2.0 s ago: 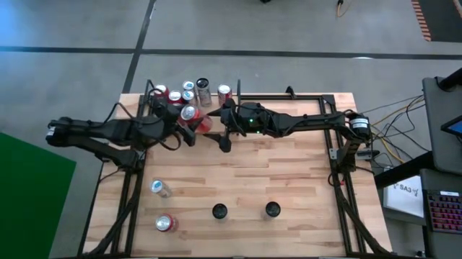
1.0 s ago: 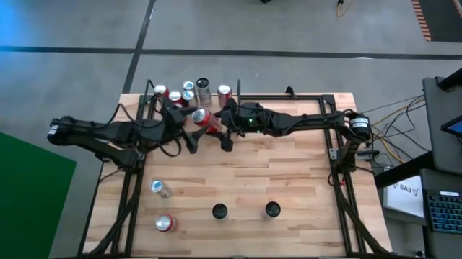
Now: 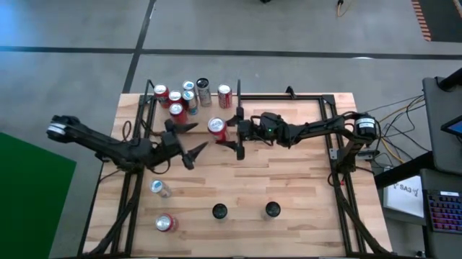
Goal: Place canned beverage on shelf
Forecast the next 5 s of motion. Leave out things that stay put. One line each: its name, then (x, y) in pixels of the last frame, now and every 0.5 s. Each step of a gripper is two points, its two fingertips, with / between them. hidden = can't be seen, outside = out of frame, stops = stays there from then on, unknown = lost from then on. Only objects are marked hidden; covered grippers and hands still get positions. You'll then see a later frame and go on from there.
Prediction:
red soda can: (219, 129) (218, 133) (217, 136) (213, 130) (180, 116) (153, 109) (157, 114) (160, 122) stops
robot's left gripper: (198, 124)/(207, 141) (208, 125)/(216, 143) (219, 125)/(228, 141) (216, 122)/(225, 135) (176, 106)/(191, 112) (147, 100)/(162, 102) (150, 107)/(164, 108) (154, 113)/(168, 116) stops
robot's right gripper: (216, 140)/(216, 126) (216, 144)/(215, 129) (216, 145)/(216, 131) (215, 145)/(215, 128) (215, 135)/(218, 117) (217, 129)/(220, 111) stops

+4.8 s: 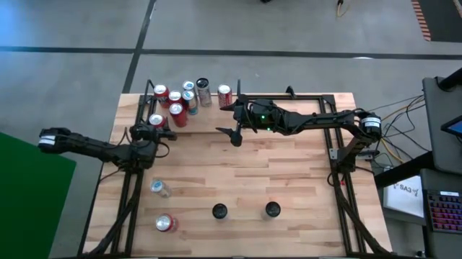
robot's left gripper: (153, 116)/(166, 117) (152, 115)/(165, 116) (152, 116)/(166, 116) (151, 115)/(165, 115) (152, 114)/(167, 114) (153, 113)/(167, 113) (153, 113)/(169, 114) (153, 112)/(170, 112) (150, 107)/(168, 107) (147, 94)/(167, 95) (154, 100)/(174, 108)

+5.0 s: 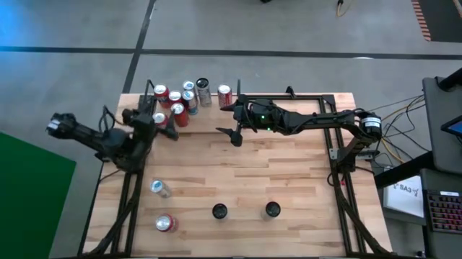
robot's left gripper: (154, 100)/(174, 108) (175, 126)/(186, 142) (167, 123)/(168, 124) (181, 156)/(181, 156) (157, 134)/(157, 134) (158, 132)/(158, 132) (161, 132)/(161, 132) (160, 128)/(160, 128) stops

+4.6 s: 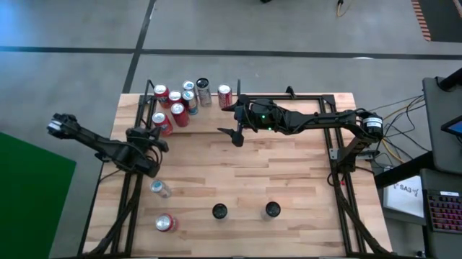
robot's left gripper: (160, 127)/(160, 127) (166, 130)/(166, 130) (167, 128)/(167, 128) (162, 122)/(162, 122) (166, 125)/(166, 125) (173, 123)/(173, 123) (160, 109)/(160, 109) (160, 110)/(160, 110) (158, 109)/(158, 109) (159, 112)/(159, 112) (159, 107)/(159, 107)
robot's right gripper: (218, 128)/(221, 110) (218, 128)/(221, 110) (218, 128)/(221, 110) (218, 128)/(222, 111) (218, 129)/(222, 111) (218, 129)/(222, 111) (223, 128)/(226, 111) (232, 127)/(235, 109) (232, 126)/(235, 111) stops

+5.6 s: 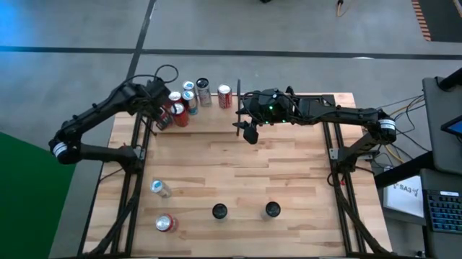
robot's left gripper: (157, 113)/(157, 113) (155, 112)/(155, 112) (153, 109)/(153, 109) (160, 118)/(160, 118) (158, 112)/(158, 112) (158, 106)/(158, 106) (159, 112)/(159, 112) (160, 108)/(160, 108) (167, 106)/(167, 106) (162, 117)/(162, 117) (157, 118)/(157, 118)

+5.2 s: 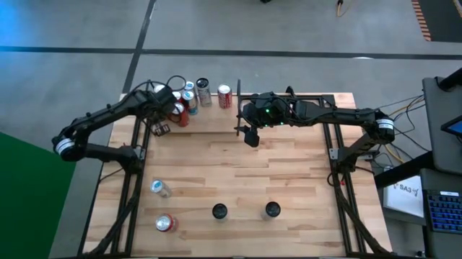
robot's left gripper: (158, 117)/(158, 117) (158, 111)/(158, 111) (170, 111)/(170, 111) (188, 126)/(188, 126) (194, 153)/(194, 153) (200, 168)/(200, 168) (201, 177)/(201, 177) (192, 152)/(192, 152) (185, 132)/(185, 132) (189, 120)/(189, 120) (190, 115)/(190, 115)
robot's right gripper: (235, 128)/(236, 118) (235, 128)/(236, 118) (234, 131)/(236, 121) (233, 146)/(233, 135) (240, 173)/(238, 161) (246, 193)/(244, 180) (250, 210)/(247, 197) (248, 207)/(246, 195) (247, 207)/(244, 195) (244, 207)/(242, 194) (242, 200)/(240, 187)

